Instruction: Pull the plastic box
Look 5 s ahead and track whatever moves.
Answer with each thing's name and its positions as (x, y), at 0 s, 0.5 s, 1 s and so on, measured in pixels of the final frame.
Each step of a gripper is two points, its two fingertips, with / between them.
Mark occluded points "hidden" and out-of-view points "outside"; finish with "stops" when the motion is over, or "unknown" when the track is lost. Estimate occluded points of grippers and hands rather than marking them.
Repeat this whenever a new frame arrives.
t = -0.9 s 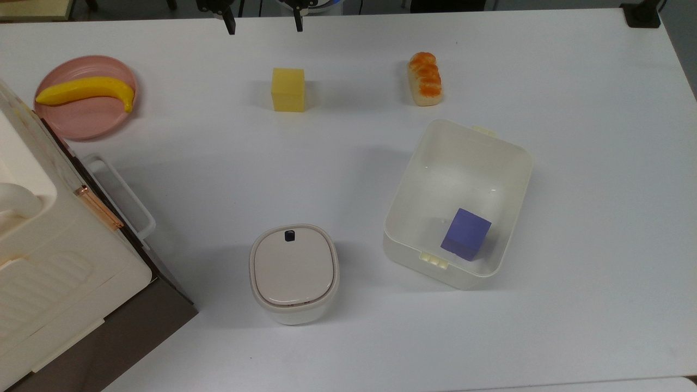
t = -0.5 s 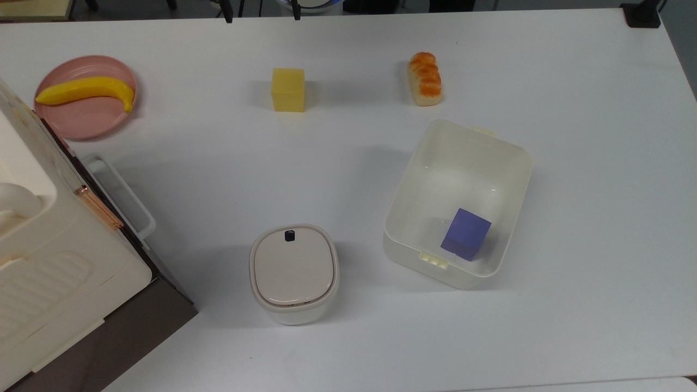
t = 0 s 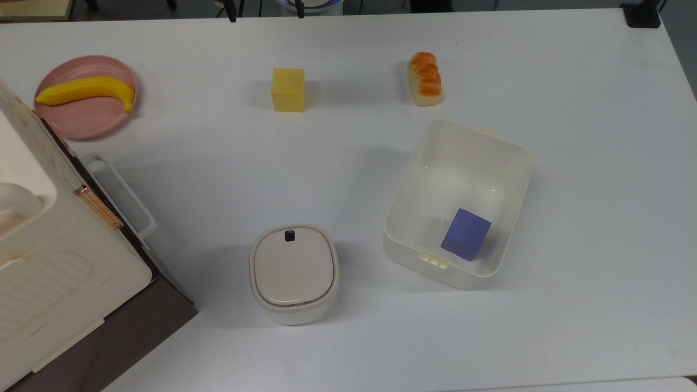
translucent plastic box: (457, 204) (457, 204) (457, 204) (457, 204) (457, 204) (457, 204) (457, 204) (457, 204) (456, 203) (441, 196) (417, 184)
blue cube: (466, 234) (466, 234) (466, 234) (466, 234) (466, 234) (466, 234) (466, 234) (466, 234) (465, 234) (450, 227) (427, 216)
gripper: (237, 18)/(299, 15) (240, 18)/(302, 14) (256, 25)/(318, 19) (333, 63)/(390, 46) (396, 115)/(439, 89) (409, 137)/(440, 103) (412, 166)/(434, 131) (416, 185)/(433, 149) (409, 188)/(426, 152) (389, 191)/(407, 155) (366, 174)/(386, 140)

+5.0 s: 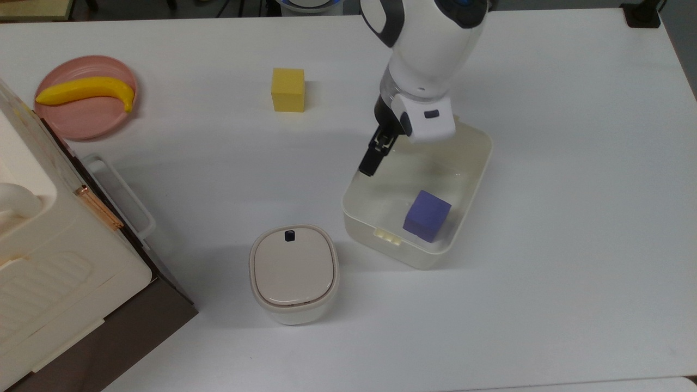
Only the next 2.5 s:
translucent plastic box: (417, 184) (394, 175) (384, 171) stops
blue cube: (427, 216) (406, 206) (396, 203) stops
gripper: (366, 174)/(386, 140) (339, 158)/(362, 126) (341, 152)/(374, 127) (334, 93)/(385, 84) (274, 18)/(336, 30) (252, 16)/(312, 26)

